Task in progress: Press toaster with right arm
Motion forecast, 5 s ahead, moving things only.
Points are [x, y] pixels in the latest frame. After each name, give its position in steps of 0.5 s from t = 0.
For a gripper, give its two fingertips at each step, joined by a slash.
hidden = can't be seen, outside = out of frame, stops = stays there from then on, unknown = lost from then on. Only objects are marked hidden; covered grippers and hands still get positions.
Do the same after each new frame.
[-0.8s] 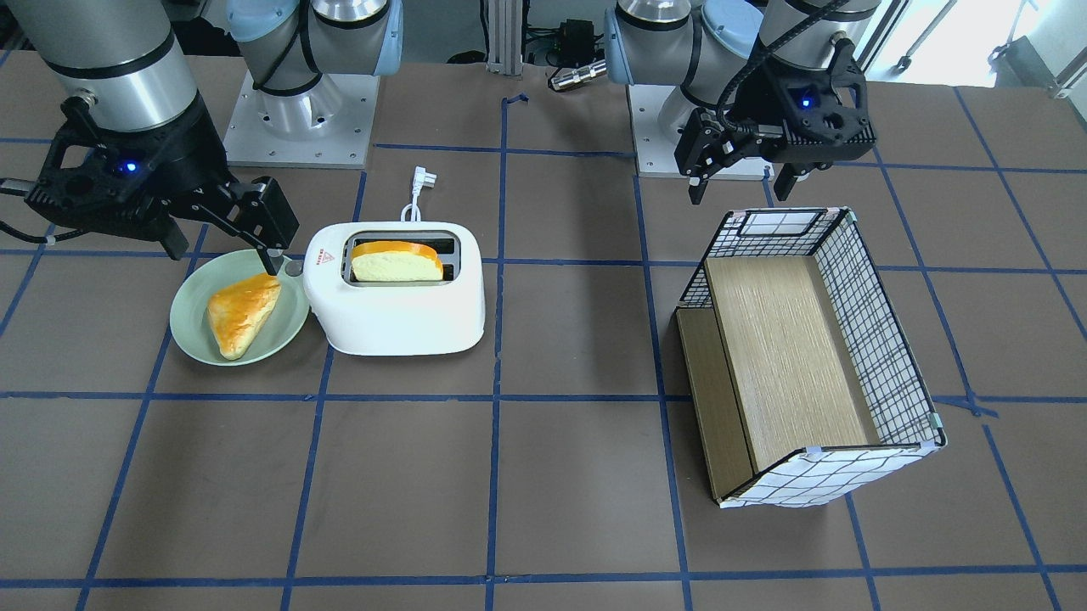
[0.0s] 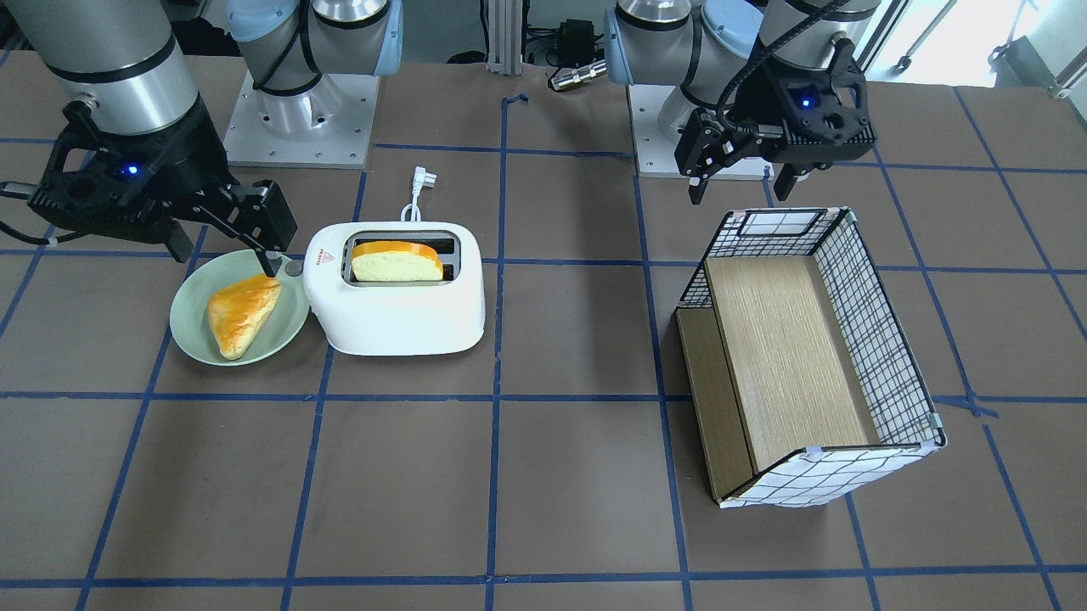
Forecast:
robot's right gripper: [273, 271]/[185, 256] [262, 264]/[223, 258] [244, 235]/[243, 235] [244, 233]/[244, 233] [283, 243]/[283, 243] [287, 252]/[287, 252] [292, 264]/[292, 265] [299, 273]/[299, 273] [301, 282]/[301, 282] [306, 285]/[305, 286] [290, 279]/[290, 279]

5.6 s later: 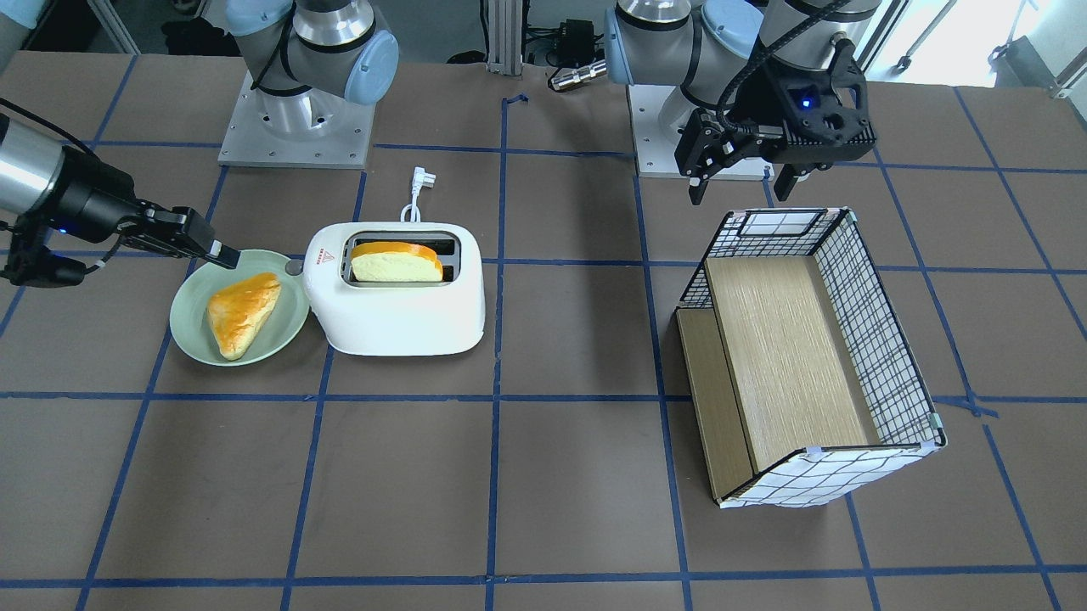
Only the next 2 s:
robot's right gripper: [237, 263]/[237, 263] [236, 237]/[236, 236] [285, 219]/[284, 219] [288, 259]/[244, 250] [303, 264]/[212, 248]

